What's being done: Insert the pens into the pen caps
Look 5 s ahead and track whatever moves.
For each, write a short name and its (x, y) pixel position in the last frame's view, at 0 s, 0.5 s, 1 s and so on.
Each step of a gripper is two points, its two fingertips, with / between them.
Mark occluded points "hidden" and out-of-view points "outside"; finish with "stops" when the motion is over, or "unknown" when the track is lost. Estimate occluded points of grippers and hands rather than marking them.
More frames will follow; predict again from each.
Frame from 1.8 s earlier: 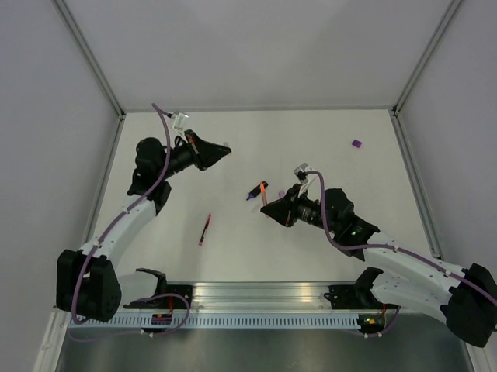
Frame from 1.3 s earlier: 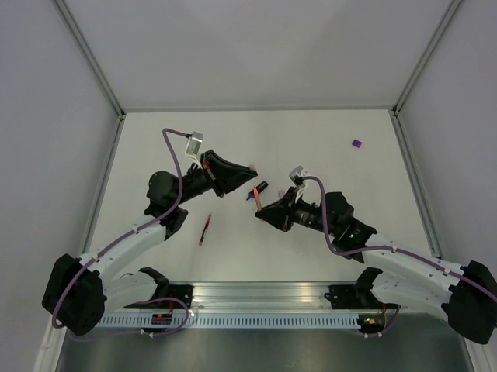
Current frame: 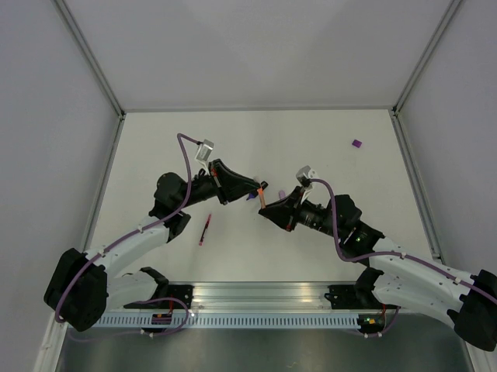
orange highlighter pen: (263, 202) (263, 205) (260, 207) (258, 209) (255, 206) (251, 202) (249, 205) (249, 212) (250, 218) (247, 213) (243, 203)
translucent orange pen cap: (257, 181) (259, 188) (256, 192) (253, 195) (249, 193) (244, 189) (244, 191) (245, 198) (245, 203) (241, 199) (236, 190)
robot's left gripper: (260, 183)/(260, 183) (261, 191)/(261, 191) (259, 187)/(263, 197) (261, 190)/(261, 190) (256, 185)/(256, 185) (250, 179)/(250, 179) (245, 179)/(245, 179) (251, 189)/(251, 189) (251, 193)/(251, 193) (246, 191)/(246, 191) (239, 178)/(239, 178)
robot's right gripper: (260, 209)/(261, 208) (261, 213)/(262, 212) (257, 218)/(258, 217) (257, 219)/(257, 217) (253, 210)/(254, 209) (246, 201)/(247, 200) (241, 201)/(242, 200) (241, 205)/(245, 200) (243, 219)/(248, 212) (245, 221)/(245, 221) (239, 206)/(239, 206)

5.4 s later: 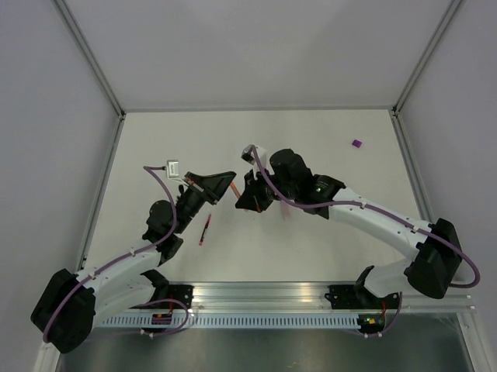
orange highlighter pen: (240, 198) (259, 201) (275, 205) hidden (296, 205) stops
translucent orange pen cap: (232, 184) (254, 188) (270, 191) hidden hidden hidden (293, 193) stops
black highlighter with purple tip: hidden (257, 191) (257, 191) (257, 191) (257, 191) (257, 191) (257, 191) (257, 191) (257, 191) (253, 186) (252, 182)
robot's left gripper: (235, 173)/(235, 173) (231, 175)/(245, 179) (218, 185)/(238, 184) (216, 187)/(237, 187) (216, 187)/(237, 188) (215, 186)/(236, 188) (209, 187)/(229, 191) (209, 187)/(229, 192) (208, 188)/(228, 193) (196, 186)/(215, 190) (192, 187)/(211, 190)
robot's right gripper: (238, 201)/(238, 201) (259, 208)/(259, 208) (286, 206)/(286, 206) (299, 209)/(301, 209) (295, 208)/(301, 208) (266, 176)/(279, 167) (269, 192)/(274, 175) (265, 184)/(266, 166) (262, 196)/(260, 179) (256, 189)/(256, 177) (258, 182)/(258, 182)

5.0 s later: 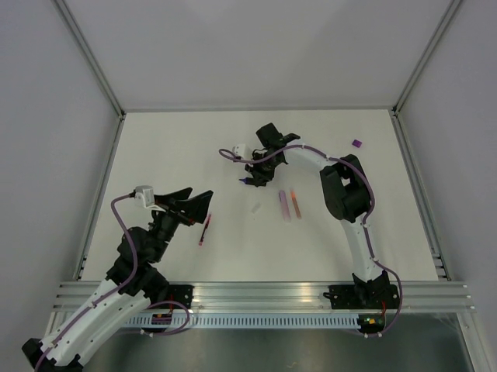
black highlighter with purple tip: (252, 182) (250, 179) (250, 177) (249, 176) (249, 176) (254, 180) (260, 184) hidden (244, 188) (237, 191) (238, 194)
robot's left gripper: (192, 187)/(211, 190) (199, 191)/(217, 190) (205, 195)/(223, 192) (203, 191)/(223, 189) (203, 191)/(222, 189) (206, 193)/(226, 192) (213, 198)/(231, 194) (218, 188)/(234, 183) (224, 186)/(237, 182) (234, 184)/(238, 183) (241, 186)/(243, 187)
robot's right gripper: (258, 182)/(258, 182) (256, 181)/(256, 180) (255, 177)/(259, 174) (248, 169)/(262, 166) (247, 179)/(257, 178) (251, 181)/(256, 180) (259, 184)/(264, 183) (255, 183)/(260, 182) (241, 192)/(246, 190) (233, 195)/(238, 193) (229, 209)/(242, 201)

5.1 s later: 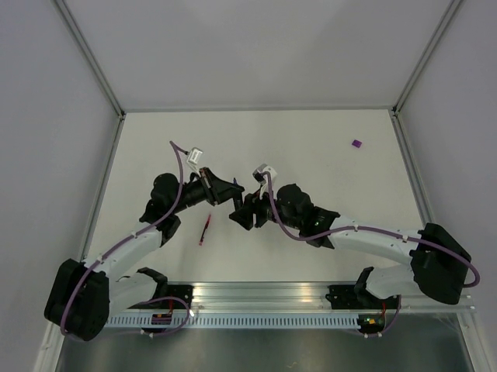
black highlighter with purple tip: (238, 195) (237, 200) (236, 204) (236, 204) (236, 200) (236, 196) (237, 196) (234, 193) (233, 193) (234, 192) (238, 193)
robot's left gripper: (242, 187)/(243, 187) (242, 194)/(242, 196) (242, 196)/(242, 198) (242, 197)/(242, 199) (242, 196)/(242, 202) (244, 199)/(244, 199) (245, 199)/(245, 200) (238, 193)/(238, 193) (238, 192)/(239, 192) (239, 192)/(240, 192) (243, 194)/(243, 194)
robot's right gripper: (230, 215)/(240, 207) (233, 221)/(237, 214) (235, 219)/(237, 214) (235, 219)/(235, 219) (235, 212)/(235, 212) (234, 210)/(234, 210) (236, 219)/(246, 208) (321, 150)/(344, 158) (358, 110)/(382, 115) (356, 125)/(375, 129) (348, 126)/(364, 131)

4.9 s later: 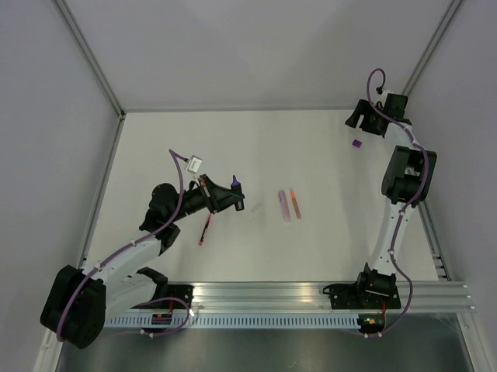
purple highlighter cap: (356, 143) (356, 143) (355, 146) (355, 146) (347, 144) (346, 143) (344, 141) (344, 142) (344, 142) (343, 141) (338, 145)
robot's right gripper: (347, 124)/(364, 129) (348, 132)/(361, 137) (344, 145)/(359, 150) (347, 147)/(361, 150) (338, 145)/(350, 146) (340, 141)/(352, 145) (339, 136)/(349, 142) (339, 141)/(349, 145) (341, 140)/(352, 144) (343, 140)/(349, 142) (339, 143)/(344, 145)

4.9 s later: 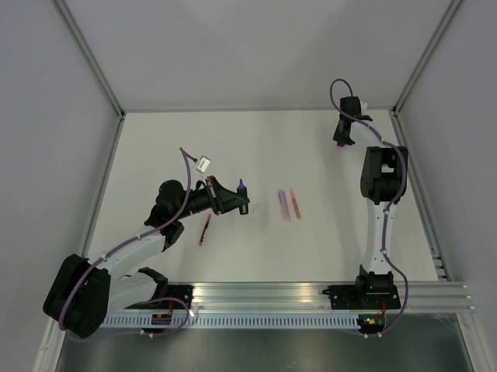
black highlighter with purple tip: (242, 197) (254, 201) (256, 204) (256, 205) (256, 205) (256, 205) (254, 205) (251, 205) (249, 203) (253, 206) (254, 215)
purple highlighter cap: (341, 143) (318, 154) (280, 163) (262, 179) (261, 179) (259, 180) (256, 185) (253, 188) (251, 185) (255, 187) hidden
robot's left gripper: (248, 198)/(249, 199) (261, 204)/(261, 204) (262, 207)/(262, 207) (261, 207)/(262, 207) (262, 207)/(262, 207) (262, 207)/(262, 207) (260, 205)/(261, 205) (255, 207)/(256, 208) (255, 204)/(255, 204) (260, 208)/(260, 208) (261, 217)/(261, 218)
robot's right gripper: (340, 142)/(345, 143) (320, 156)/(325, 158) (275, 152)/(281, 151) (260, 178)/(266, 177) (258, 177)/(264, 176) (256, 178)/(262, 177) (254, 184)/(260, 183) (248, 188)/(255, 187) (240, 189)/(258, 187) (250, 184)/(271, 176) (244, 194)/(255, 182)

